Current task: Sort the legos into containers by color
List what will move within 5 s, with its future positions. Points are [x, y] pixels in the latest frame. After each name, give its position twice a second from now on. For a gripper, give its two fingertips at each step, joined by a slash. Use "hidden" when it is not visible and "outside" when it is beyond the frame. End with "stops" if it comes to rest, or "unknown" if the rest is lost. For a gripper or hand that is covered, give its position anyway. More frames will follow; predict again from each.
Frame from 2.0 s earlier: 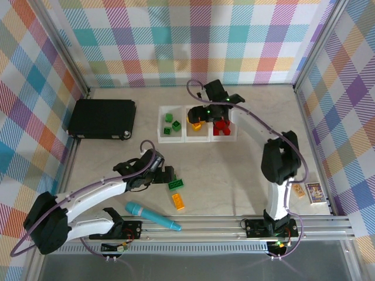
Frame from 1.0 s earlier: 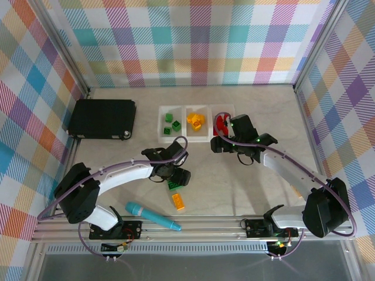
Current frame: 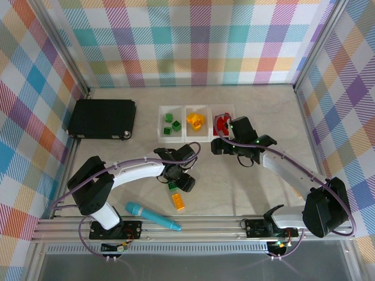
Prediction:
long green lego brick: [175, 184] [175, 184] [175, 185] [175, 186] [175, 175] hidden [172, 118] hidden hidden hidden [169, 125]
robot's left gripper: [176, 179]/[188, 187] [178, 178]/[189, 187] [176, 178]/[184, 186] [178, 180]/[183, 184] [177, 170]/[181, 175] [173, 135]/[179, 138] [163, 103]/[170, 103] [170, 103]/[176, 103] [170, 102]/[180, 101] [164, 107]/[180, 105] [150, 125]/[171, 124]
robot's right gripper: [215, 146]/[231, 145] [216, 147]/[233, 145] [216, 148]/[234, 146] [217, 149]/[234, 148] [218, 148]/[235, 147] [220, 147]/[238, 146] [223, 150]/[241, 149] [225, 152]/[243, 151] [227, 154]/[246, 153] [227, 156]/[247, 154] [222, 153]/[242, 151]

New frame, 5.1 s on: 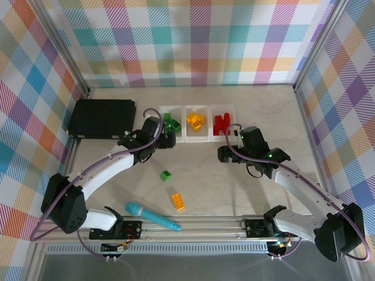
robot's left gripper: [149, 135]/[170, 135] [151, 165]/[172, 171] [157, 174]/[173, 183] [160, 173]/[173, 180] [163, 174]/[172, 178] [166, 173]/[171, 175] [168, 145]/[174, 146] [168, 111]/[174, 110] [168, 111]/[176, 110] [162, 113]/[181, 112] [152, 114]/[172, 112]
robot's right gripper: [222, 152]/[242, 150] [221, 150]/[241, 150] [220, 151]/[239, 151] [220, 151]/[239, 151] [220, 151]/[240, 151] [220, 151]/[240, 150] [225, 147]/[245, 147] [227, 147]/[248, 147] [230, 151]/[251, 151] [226, 153]/[245, 154] [206, 170]/[225, 170]

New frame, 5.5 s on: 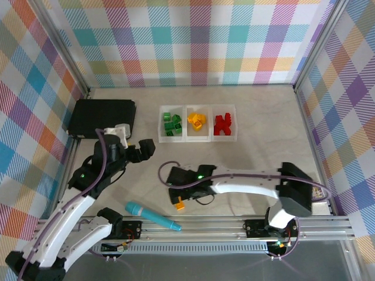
long orange lego brick: [178, 201] [179, 202] [178, 203] [178, 202] [185, 171] [193, 141] [198, 123] [201, 126] [203, 128] stops
robot's left gripper: [131, 144]/[151, 141] [105, 160]/[126, 156] [107, 163]/[128, 160] [110, 162]/[131, 160] [108, 162]/[130, 159] [115, 163]/[137, 159] [118, 160]/[140, 155] [122, 160]/[142, 154] [116, 155]/[137, 149] [111, 154]/[134, 149] [104, 155]/[125, 149]
robot's right gripper: [176, 196]/[197, 190] [165, 205]/[183, 197] [173, 204]/[187, 199] [175, 203]/[184, 199] [187, 182]/[193, 180] [194, 127]/[199, 126] [195, 124]/[200, 123] [191, 126]/[203, 123] [202, 125]/[221, 119] [240, 142]/[261, 141] [240, 140]/[260, 137]

